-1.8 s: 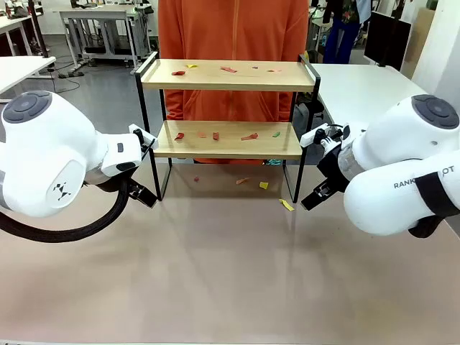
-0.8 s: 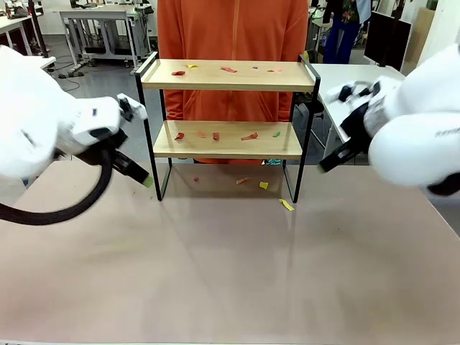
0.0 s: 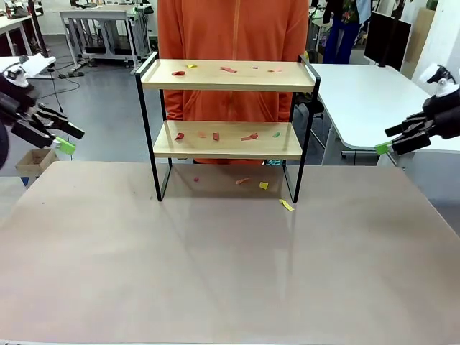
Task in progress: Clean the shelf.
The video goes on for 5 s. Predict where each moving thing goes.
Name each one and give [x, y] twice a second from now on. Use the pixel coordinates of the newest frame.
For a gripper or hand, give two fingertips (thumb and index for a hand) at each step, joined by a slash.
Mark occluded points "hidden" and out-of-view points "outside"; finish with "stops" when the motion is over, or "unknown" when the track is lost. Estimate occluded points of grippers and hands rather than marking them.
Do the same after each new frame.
turquoise microfiber duster: [273, 161] [273, 161] [273, 161] [273, 161] [273, 161] [273, 161] [273, 161] [273, 161] [273, 161] [307, 131] [351, 92]
robot's left gripper: [73, 151]/[83, 136] [70, 150]/[80, 135] [72, 150]/[81, 138] [78, 142]/[89, 126] [83, 142]/[95, 124] [81, 137]/[92, 120] [68, 127]/[83, 113] stops
robot's right gripper: [385, 135]/[376, 149] [385, 137]/[375, 151] [385, 133]/[380, 145] [382, 131]/[383, 146] [387, 128]/[389, 142] [392, 122]/[394, 137] [396, 116]/[399, 131] stops

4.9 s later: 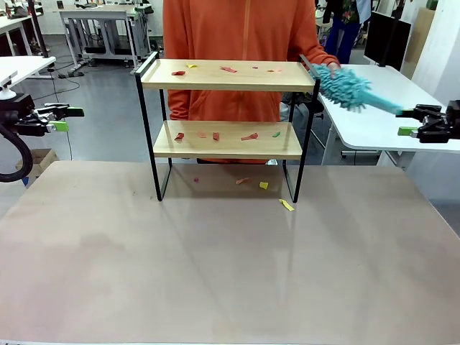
turquoise microfiber duster: [351, 90] [347, 99] [349, 100] [348, 100] [345, 99] [343, 99] stops
human hand: [331, 77]/[339, 82] [330, 84]/[338, 89] [330, 83]/[339, 88] [329, 81]/[337, 87] [326, 80]/[334, 86] [323, 79]/[331, 85] stops
robot's right gripper: [396, 116]/[399, 131] [396, 116]/[399, 131] [396, 116]/[399, 131] [425, 87]/[425, 96] outside/[449, 48] [441, 70]/[414, 73] [454, 62]/[426, 65] [433, 62]/[399, 67] [397, 89]/[365, 95] [382, 109]/[352, 115] [368, 121]/[349, 124]

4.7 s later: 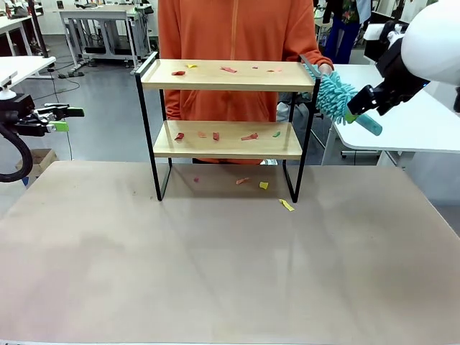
turquoise microfiber duster: [340, 99] [341, 97] [343, 96] [344, 95] [346, 96] [348, 97] [352, 106] [364, 146] [376, 185] [357, 223] [325, 252]
robot's right gripper: [378, 114]/[348, 120] [360, 124]/[355, 125] [367, 121]/[357, 122] [369, 118]/[365, 118] [368, 118]/[364, 119] [368, 119]/[364, 119] [402, 116]/[398, 116] outside outside [438, 204]/[442, 208] [408, 211]/[413, 215]

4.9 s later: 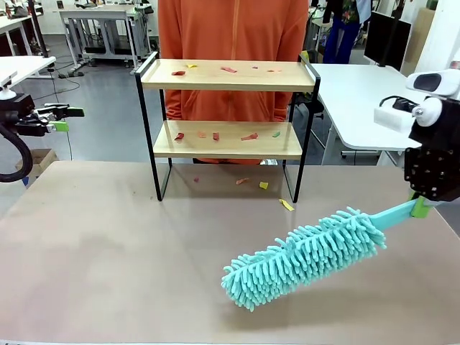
turquoise microfiber duster: [325, 252] [326, 251] [327, 251] [327, 251] [327, 251] [300, 220] [256, 163] [236, 147] [225, 142] [208, 131] [189, 119]
human hand: outside outside [214, 111]/[216, 119] [215, 114]/[216, 122] [215, 115]/[216, 124] [213, 114]/[215, 124] [260, 121]/[264, 131] outside outside outside outside
robot's right gripper: [410, 212]/[415, 216] [411, 212]/[415, 216] [411, 212]/[416, 216] [411, 212]/[416, 216] [411, 212]/[416, 216] [391, 202]/[393, 205] [329, 165]/[327, 167] [291, 158]/[287, 160] [289, 158]/[285, 159] [242, 153]/[237, 153] [213, 134]/[207, 134]

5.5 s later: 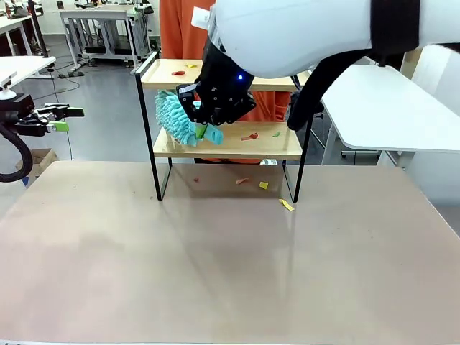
turquoise microfiber duster: [185, 120] [192, 120] [190, 118] [178, 120] [173, 128] [170, 134] [174, 134] [196, 136] [242, 137] [276, 138] [289, 137]
robot's right gripper: [206, 134]/[200, 134] [211, 138]/[205, 137] [190, 133]/[184, 132] [166, 136]/[161, 135] [156, 147]/[150, 146] [160, 160]/[155, 159] [161, 159]/[155, 159] [191, 164]/[186, 163] [240, 169]/[235, 168] [294, 174]/[289, 173] [308, 170]/[303, 169]

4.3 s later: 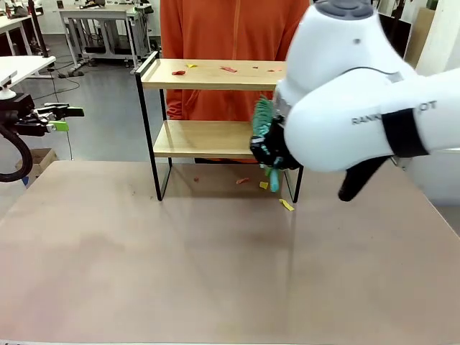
turquoise microfiber duster: [270, 138] [284, 138] [297, 137] [267, 134] [253, 141] [304, 189] [345, 226] [365, 243] stops
robot's right gripper: [274, 175]/[269, 173] [309, 167]/[304, 166] [306, 172]/[301, 171] [299, 156]/[294, 156] [292, 174]/[288, 175] [365, 208]/[364, 210] [450, 230]/[451, 234] outside stops

